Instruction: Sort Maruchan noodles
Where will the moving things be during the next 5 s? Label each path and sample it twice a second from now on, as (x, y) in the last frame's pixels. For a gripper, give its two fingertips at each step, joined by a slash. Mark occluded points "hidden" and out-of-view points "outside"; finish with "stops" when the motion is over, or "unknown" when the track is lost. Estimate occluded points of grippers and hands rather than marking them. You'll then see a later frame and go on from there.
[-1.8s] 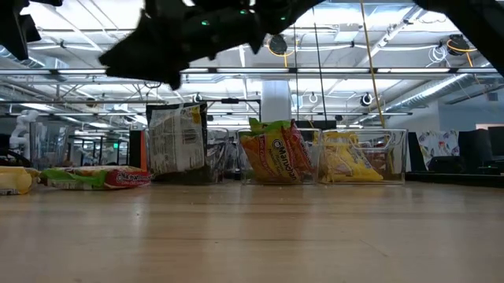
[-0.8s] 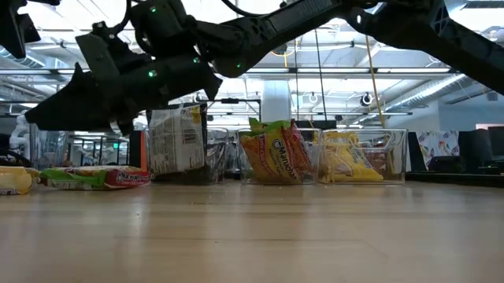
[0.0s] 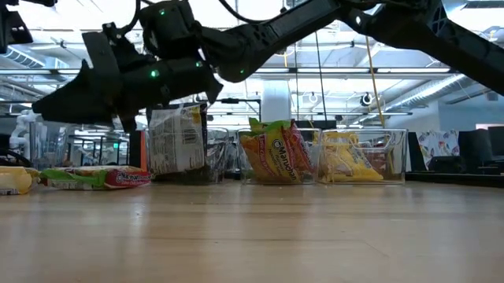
yellow Maruchan creamy chicken ramen packet: (5, 181) (5, 181) (5, 181) (5, 181) (7, 180) (9, 180) (9, 180) (17, 181) (30, 182) (35, 182) (35, 182)
green and red Maruchan ramen packet: (95, 178) (95, 178) (95, 178) (95, 178) (96, 178) (97, 178) (97, 178) (101, 178) (106, 178) stops
robot's left gripper: outside outside outside outside outside outside outside outside (8, 158)/(6, 155) outside (13, 49)/(12, 43)
robot's right gripper: (32, 101)/(41, 109) (42, 35)/(50, 46) outside outside outside outside outside outside outside (140, 19)/(141, 29) (136, 101)/(139, 107)

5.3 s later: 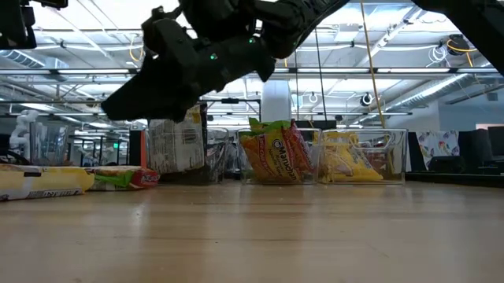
robot's right gripper: (103, 105)/(109, 113) (69, 168)/(78, 171) (94, 145)/(100, 145) (75, 154)/(81, 154) (76, 171)/(82, 169) (73, 161)/(79, 160) (73, 160)/(78, 159) (63, 172)/(69, 171) (66, 181)/(70, 179) (70, 184)/(72, 182) (73, 173)/(73, 173)

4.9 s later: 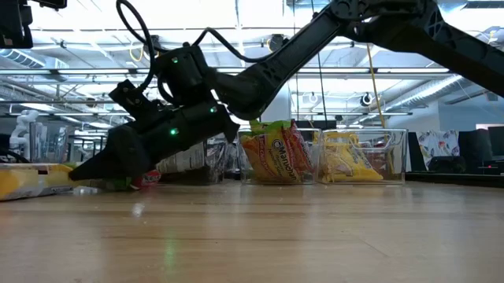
yellow Maruchan creamy chicken ramen packet: (27, 181) (36, 164) (46, 146) (65, 144) (85, 141) (93, 137) (111, 126) (114, 134) stops
robot's left gripper: (15, 37)/(13, 32) (15, 37)/(13, 32) (16, 37)/(14, 32) (15, 38)/(12, 33) (21, 54)/(17, 50) (20, 77)/(16, 74) (19, 80)/(16, 77) (46, 75)/(43, 72) (28, 86)/(21, 82) (30, 107)/(22, 105) (67, 104)/(64, 102)
robot's right gripper: (74, 178)/(74, 178) (67, 116)/(67, 116) (91, 85)/(91, 85) (105, 76)/(105, 76) (106, 77)/(106, 77) (107, 74)/(107, 74) (122, 55)/(122, 55) (128, 74)/(128, 74) stops

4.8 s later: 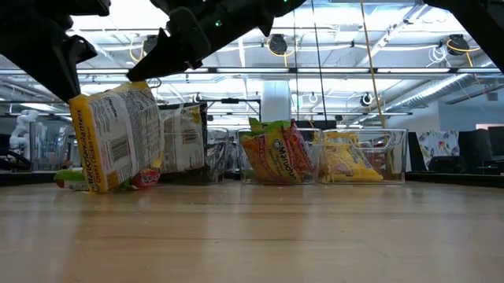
yellow Maruchan creamy chicken ramen packet: (117, 136) (118, 137) (119, 137) (119, 137) (120, 136) (121, 136) (122, 136) (123, 136) (125, 136) (127, 136) (137, 120)
robot's left gripper: (78, 104)/(74, 103) (64, 95)/(60, 92) (36, 95)/(30, 92) (39, 103)/(34, 101) (39, 104)/(34, 102) (42, 116)/(37, 115) (57, 130)/(54, 130) (76, 120)/(74, 118) (68, 126)/(65, 124) (41, 124)/(37, 120) (38, 123)/(33, 120)
robot's right gripper: (129, 76)/(129, 76) (130, 77)/(130, 77) (132, 78)/(132, 78) (132, 78)/(132, 78) (134, 75)/(134, 75) (134, 76)/(134, 76) (134, 76)/(135, 76) (135, 76)/(135, 76) (136, 77)/(136, 77) (138, 78)/(138, 78) (140, 67)/(140, 67)

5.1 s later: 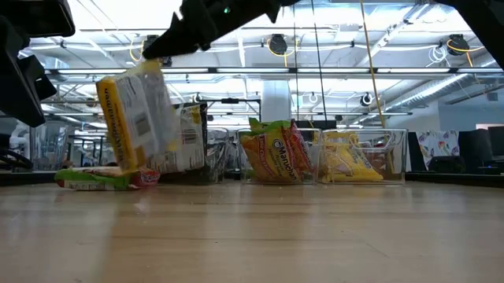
yellow Maruchan creamy chicken ramen packet: (139, 116) (161, 107) (207, 168) (217, 180) (217, 180) (217, 180) (217, 180) (218, 180) (218, 175) (247, 159) (284, 110)
robot's left gripper: (38, 123)/(33, 120) (38, 122)/(33, 119) (37, 122)/(33, 119) (38, 122)/(33, 119) (38, 121)/(33, 117) (38, 120)/(34, 116) (38, 120)/(34, 116) (28, 119)/(24, 114) (28, 110)/(24, 104) (34, 111)/(30, 105) (51, 113)/(48, 108)
robot's right gripper: (144, 56)/(144, 56) (155, 44)/(155, 44) (172, 30)/(172, 30) (225, 65)/(225, 65) (275, 111)/(272, 112) (281, 143)/(269, 140) (276, 178)/(263, 170) (276, 203)/(265, 193) (274, 209)/(274, 208) (277, 152)/(277, 152) (301, 80)/(301, 80)

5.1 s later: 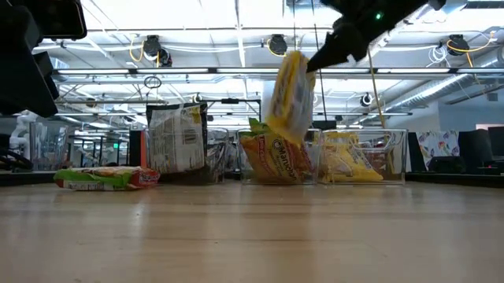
yellow Maruchan creamy chicken ramen packet: (291, 98) (327, 80) (354, 82) (354, 108) (350, 116) (365, 116) (362, 147) (361, 148) (356, 149) stops
robot's left gripper: (51, 113)/(48, 108) (51, 113)/(48, 107) (51, 112)/(49, 107) (51, 111)/(49, 106) (51, 111)/(49, 105) (51, 111)/(48, 105) (51, 111)/(49, 105) (51, 111)/(48, 105) (51, 111)/(48, 105) (50, 111)/(48, 106) (40, 126)/(38, 122)
robot's right gripper: (303, 71)/(303, 71) (326, 42)/(326, 42) (357, 53)/(357, 53) (364, 83)/(364, 83) (364, 90)/(364, 90) (370, 87)/(370, 87) (367, 115)/(367, 115) (361, 118)/(361, 118) (354, 119)/(356, 120) (323, 71)/(327, 75) (301, 51)/(303, 58)

